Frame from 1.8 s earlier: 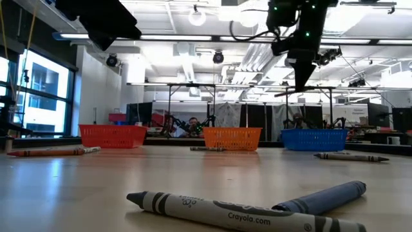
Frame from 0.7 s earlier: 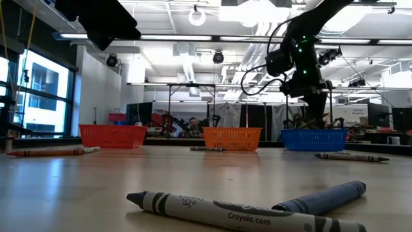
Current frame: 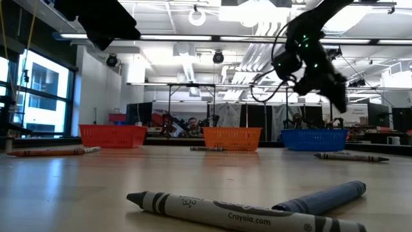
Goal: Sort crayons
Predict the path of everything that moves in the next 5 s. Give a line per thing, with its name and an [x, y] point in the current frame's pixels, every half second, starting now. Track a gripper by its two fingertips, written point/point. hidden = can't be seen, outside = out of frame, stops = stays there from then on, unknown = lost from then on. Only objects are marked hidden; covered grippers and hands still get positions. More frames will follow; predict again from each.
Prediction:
robot's left gripper: [137, 33]/[133, 24] [132, 28]/[127, 19] [133, 25]/[128, 16] [137, 23]/[133, 14] [137, 22]/[133, 13] stops
robot's right gripper: [345, 111]/[347, 111] [356, 82]/[357, 82] outside outside outside outside outside outside outside outside outside

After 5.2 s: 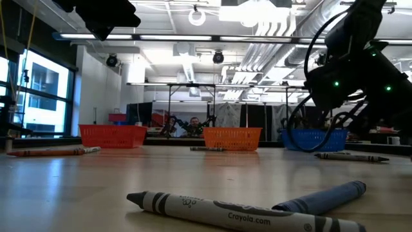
dark crayon: hidden hidden hidden hidden [408, 160] [379, 145] [331, 119] [302, 103] hidden hidden hidden
robot's left gripper: [138, 19]/[133, 10] [138, 19]/[133, 10] [137, 20]/[133, 11] [137, 20]/[133, 11] [137, 20]/[133, 11] [137, 20]/[133, 11] [138, 19]/[133, 9] [156, 3]/outside outside outside [179, 1]/outside
robot's right gripper: outside outside outside outside outside [390, 143]/[390, 143] [306, 106]/[306, 106] [309, 108]/[309, 108] [303, 119]/[303, 119] [307, 122]/[308, 122] [314, 121]/[317, 119]

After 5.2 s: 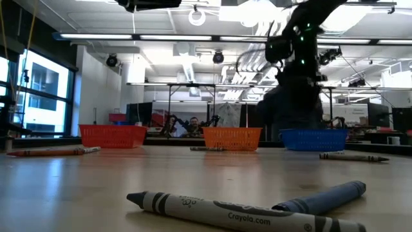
gray-wrapped crayon: [354, 158] [354, 158] [354, 158] [355, 158] [356, 158] [341, 158] [317, 159] hidden hidden hidden hidden
robot's left gripper: [179, 1]/outside [173, 12]/[176, 11] stops
robot's right gripper: [308, 111]/[310, 110] [298, 100]/[299, 103] [352, 131]/[352, 131] [352, 152]/[353, 153] [351, 161]/[351, 161] [339, 149]/[339, 149] [309, 102]/[309, 102] [343, 127]/[342, 127] [334, 133]/[323, 130] [344, 158]/[333, 156] [347, 162]/[346, 162]

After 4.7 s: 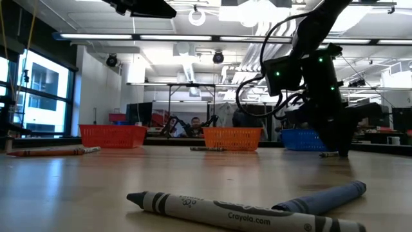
gray-wrapped crayon: [332, 155] [327, 153] [322, 131] [261, 57] [237, 9] [235, 8] [234, 8] [229, 2] [226, 1] stops
robot's left gripper: [173, 14]/[175, 13] [173, 14]/[175, 13] [173, 14]/[175, 13] [175, 7]/[178, 6] outside outside outside outside outside outside outside
robot's right gripper: [346, 162]/[337, 160] [348, 162]/[347, 162] [336, 136]/[335, 136] [267, 67]/[267, 67] [239, 23]/[239, 24] [235, 23]/[235, 23] [235, 23]/[235, 23] [228, 13]/[228, 13] [225, 6]/[225, 6] stops

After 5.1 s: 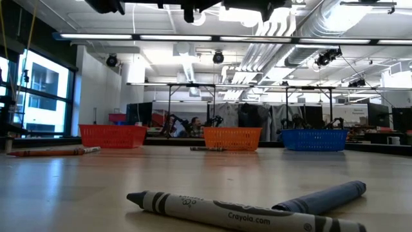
gray-wrapped crayon: [226, 1] [227, 1] [227, 1] [222, 6] [163, 45] [153, 66] [127, 83] hidden hidden hidden hidden
robot's left gripper: outside outside outside [228, 3]/[228, 3] [169, 49]/[170, 49] [159, 71]/[159, 71] [129, 90]/[129, 90] [125, 92]/[127, 92] [127, 114]/[129, 114] [152, 76]/[153, 75] [115, 95]/[117, 93]
robot's right gripper: [226, 6]/[226, 6] [226, 9]/[226, 9] [226, 7]/[226, 11] [232, 20]/[233, 25] [258, 50]/[259, 54] [275, 72]/[277, 74] [279, 86]/[283, 86] [281, 90]/[285, 89] [281, 90]/[285, 89] [282, 90]/[285, 90] [283, 97]/[286, 98]

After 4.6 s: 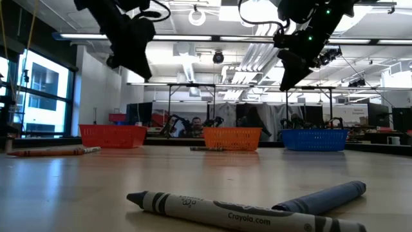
white crayon: [90, 150] [90, 150] [90, 150] [90, 150] [90, 150] [90, 150] [91, 145] [97, 133] [160, 86] [194, 42] [201, 26]
robot's left gripper: [148, 80]/[150, 78] [116, 96]/[118, 95] [104, 121]/[110, 120] [94, 137]/[102, 139] [89, 137]/[96, 140] [76, 156]/[84, 158] [79, 157]/[80, 157] [103, 132]/[103, 132] [168, 83]/[168, 83] [198, 39]/[198, 39] [207, 23]/[207, 23]
robot's right gripper: [281, 90]/[285, 90] [283, 99]/[286, 99] [295, 114]/[296, 113] [297, 116]/[298, 115] [297, 116]/[297, 115] [297, 116]/[297, 115] [296, 116]/[297, 115] [294, 115]/[295, 114] [285, 110]/[287, 110] [237, 47]/[238, 52] [226, 16]/[226, 24]

